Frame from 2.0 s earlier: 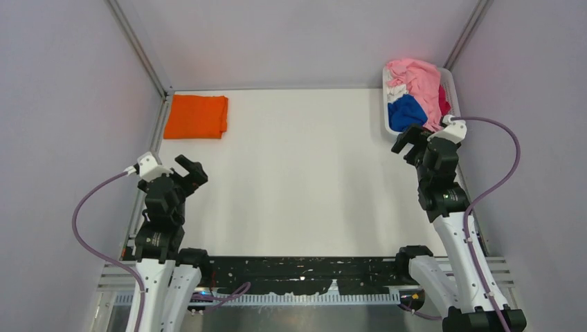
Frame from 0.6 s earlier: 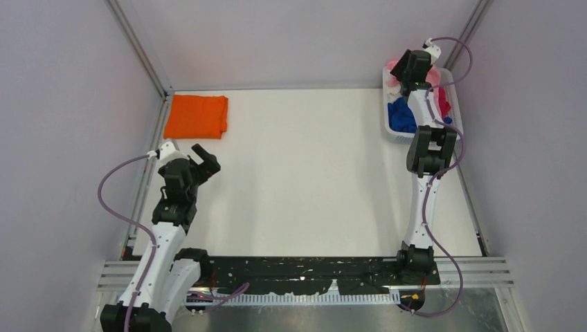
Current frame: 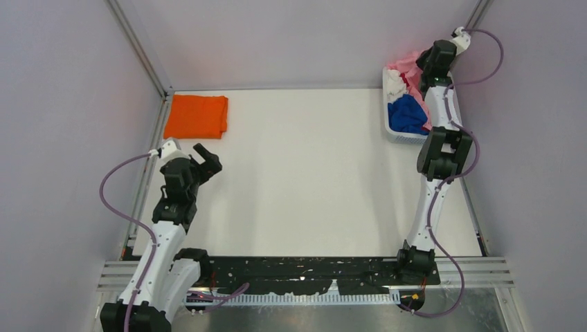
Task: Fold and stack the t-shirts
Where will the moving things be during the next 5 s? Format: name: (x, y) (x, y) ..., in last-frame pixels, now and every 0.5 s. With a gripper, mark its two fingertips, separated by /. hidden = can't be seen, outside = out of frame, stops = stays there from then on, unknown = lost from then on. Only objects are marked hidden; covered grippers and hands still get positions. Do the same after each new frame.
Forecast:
pink t-shirt: (418, 83) (441, 49) (364, 99) (275, 158) (303, 174) (323, 183) (323, 183) (322, 183) (321, 183) (314, 181) (320, 178)
robot's left gripper: (193, 169)/(215, 156) (186, 168)/(209, 154) (188, 174)/(210, 160) (190, 179)/(212, 164) (205, 183)/(226, 169) (248, 203)/(270, 197) (270, 190)/(284, 186) (282, 190)/(282, 190) (274, 182)/(275, 182) (262, 172)/(263, 172) (207, 143)/(208, 143)
robot's right gripper: (424, 53)/(425, 54) outside outside (343, 51)/(345, 51) (351, 104)/(368, 110) (368, 121)/(395, 130) (346, 135)/(372, 136) (341, 131)/(357, 131) (341, 137)/(353, 137) (357, 131)/(358, 131) (413, 97)/(414, 97)

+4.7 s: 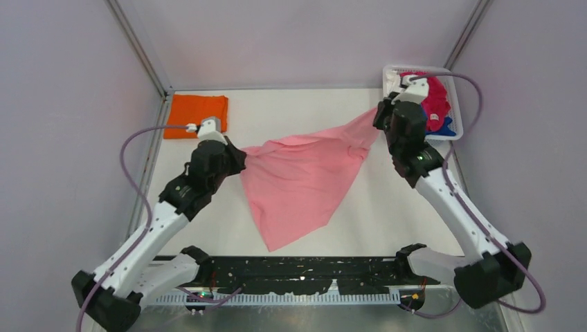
pink t-shirt: (304, 177) (333, 179) (337, 186) (309, 195) (303, 195) (303, 193) (303, 193) (303, 191) (302, 185) (302, 180) (302, 180)
robot's left gripper: (243, 153)/(244, 153) (167, 147)/(168, 147) (139, 150)/(139, 150) (204, 135)/(205, 135) (211, 135)/(232, 123) (230, 162)/(251, 150) (243, 169)/(264, 159) (243, 170)/(264, 160) (242, 171)/(263, 161) (240, 174)/(261, 165) (237, 171)/(258, 161)
robot's right gripper: (379, 105)/(381, 106) (452, 92)/(453, 92) (499, 107)/(500, 107) (388, 93)/(389, 94) (342, 117)/(362, 123) (332, 124)/(354, 131) (323, 139)/(342, 148) (318, 130)/(336, 140) (310, 111)/(327, 122) (292, 80)/(308, 89) (311, 103)/(332, 107)

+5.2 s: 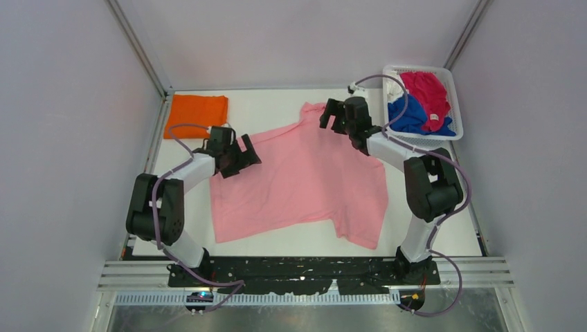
pink t-shirt: (302, 180) (304, 188) (306, 197) (306, 198) (306, 197) (306, 197) (303, 194) (301, 191) (301, 191) (301, 191) (305, 185)
robot's left gripper: (239, 172)/(260, 161) (244, 181)/(265, 171) (245, 204)/(267, 196) (223, 180)/(244, 167) (218, 172)/(232, 162) (221, 165)/(226, 161) (223, 147)/(223, 147) (205, 150)/(221, 131) (237, 169)/(257, 155) (242, 170)/(262, 157) (253, 150)/(271, 136)
robot's right gripper: (320, 119)/(342, 124) (334, 162)/(357, 168) (345, 202)/(369, 209) (338, 167)/(362, 174) (336, 166)/(360, 173) (341, 165)/(364, 173) (345, 164)/(368, 172) (346, 164)/(370, 171) (325, 140)/(347, 145) (322, 145)/(343, 151) (337, 130)/(355, 141)

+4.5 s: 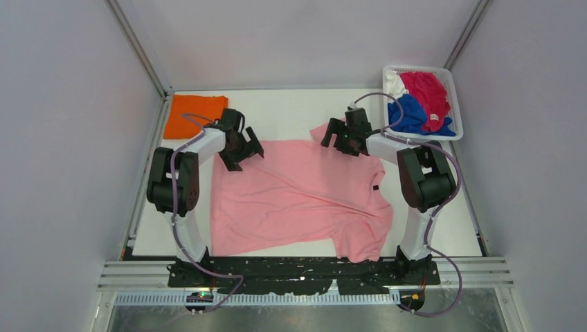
pink t-shirt: (301, 191) (305, 184) (310, 177) (313, 172) (313, 172) (313, 172) (313, 172) (311, 174) stops
robot's left gripper: (242, 169)/(262, 156) (254, 149)/(272, 134) (255, 138)/(272, 124) (230, 171)/(252, 158) (205, 218)/(224, 203) (212, 215)/(220, 209) (217, 211)/(217, 211) (216, 215)/(216, 214) (215, 213)/(215, 213) (214, 214)/(215, 214) (213, 220)/(213, 219)
robot's right gripper: (323, 144)/(343, 151) (337, 129)/(356, 140) (337, 121)/(356, 132) (344, 130)/(368, 136) (365, 158)/(388, 167) (363, 163)/(387, 172) (363, 166)/(387, 175) (344, 206)/(370, 206) (345, 240)/(366, 236) (347, 255)/(364, 250) (357, 250)/(358, 249)

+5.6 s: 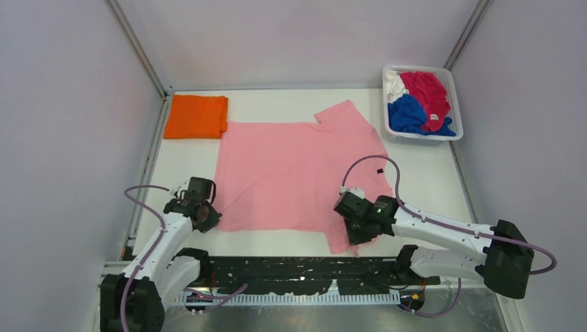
pink t-shirt: (307, 178) (304, 170) (304, 162) stops
robot's left gripper: (214, 223)/(215, 223) (216, 201)/(217, 201) (215, 179)/(215, 179) (217, 168)/(217, 168) (208, 162)/(228, 146) (227, 180)/(247, 166) (231, 188)/(252, 175) (227, 188)/(248, 174) (227, 188)/(248, 174) (226, 187)/(247, 173) (231, 175)/(252, 162)
robot's right gripper: (351, 242)/(353, 242) (348, 204)/(349, 204) (350, 180)/(351, 180) (353, 165)/(355, 165) (352, 133)/(362, 131) (336, 171)/(359, 169) (334, 175)/(357, 175) (349, 141)/(374, 143) (326, 165)/(348, 167) (316, 134)/(337, 136) (326, 163)/(349, 165)

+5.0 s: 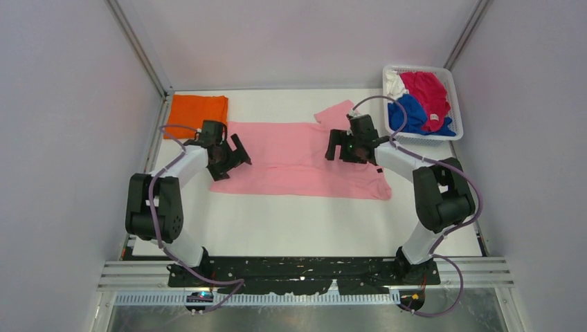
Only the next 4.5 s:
pink t-shirt: (304, 158) (305, 171) (307, 183) (307, 190) (307, 198) stops
robot's left gripper: (230, 176)/(250, 163) (235, 187)/(256, 176) (236, 212)/(258, 201) (235, 230)/(257, 218) (225, 235)/(249, 222) (210, 187)/(232, 173) (213, 167)/(232, 152) (218, 172)/(234, 159) (225, 170)/(229, 167) (226, 170)/(226, 170)
robot's right gripper: (326, 157)/(348, 159) (334, 184)/(359, 184) (340, 220)/(365, 218) (351, 226)/(378, 224) (349, 220)/(376, 218) (343, 186)/(368, 188) (346, 178)/(370, 184) (348, 177)/(373, 182) (352, 175)/(376, 180) (354, 176)/(378, 181)

